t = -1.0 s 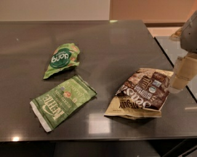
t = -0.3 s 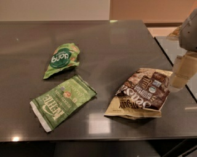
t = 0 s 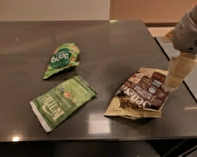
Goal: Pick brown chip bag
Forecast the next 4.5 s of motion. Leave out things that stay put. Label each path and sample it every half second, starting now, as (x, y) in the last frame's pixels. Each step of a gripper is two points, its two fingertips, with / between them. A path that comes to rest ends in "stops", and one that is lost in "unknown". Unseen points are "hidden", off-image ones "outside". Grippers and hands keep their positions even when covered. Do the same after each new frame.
brown chip bag: (143, 94) (143, 94) (143, 94) (143, 94) (143, 95) (145, 94) (146, 88) (148, 79) (149, 64) (149, 58)
robot gripper: (168, 90)/(161, 40) (163, 92)/(153, 49) (161, 95)/(151, 56) (159, 97)/(151, 63) (157, 93)/(151, 71) (155, 84)/(153, 74) (157, 71)/(154, 64) (158, 58)/(155, 53) (159, 43)/(156, 39) (160, 37)/(157, 32)

